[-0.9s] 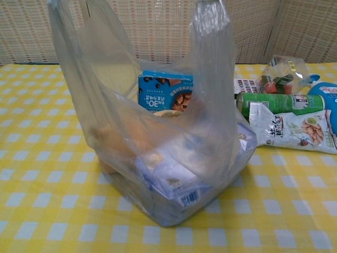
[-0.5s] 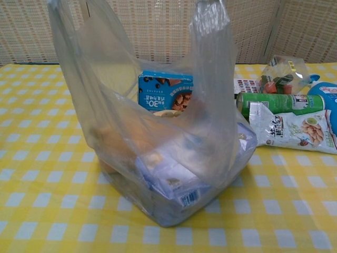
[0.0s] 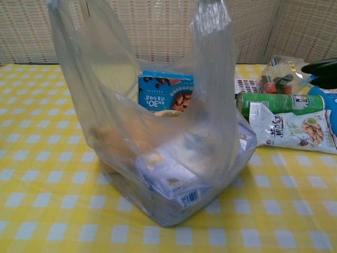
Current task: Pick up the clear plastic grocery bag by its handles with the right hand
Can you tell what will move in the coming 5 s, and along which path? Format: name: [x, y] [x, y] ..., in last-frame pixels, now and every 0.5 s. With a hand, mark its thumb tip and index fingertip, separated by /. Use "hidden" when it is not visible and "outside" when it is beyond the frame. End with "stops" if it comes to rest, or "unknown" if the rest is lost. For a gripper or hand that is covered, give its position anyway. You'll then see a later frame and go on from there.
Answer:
clear plastic grocery bag with groceries: [157, 121] [157, 121] [157, 121] [157, 121] [157, 121] [159, 122] [160, 122] [157, 121] [154, 119] [150, 119] [145, 118]
black five-fingered robot hand: [336, 137]/[302, 69] [336, 124]/[253, 41] [289, 116]/[216, 22] [237, 110]/[174, 14] [186, 103]/[135, 17] [135, 96]/[95, 18] [96, 94]/[63, 19] [71, 88]/[41, 13] [49, 75]/[26, 0] [19, 65]/[12, 0] [3, 38]/[3, 0]

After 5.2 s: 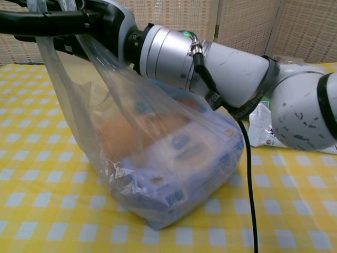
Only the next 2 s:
clear plastic grocery bag with groceries: [144, 117] [150, 114] [158, 113] [155, 100] [118, 64]
black five-fingered robot hand: [0, 22]/[0, 0] [0, 0]/[18, 0] outside outside outside

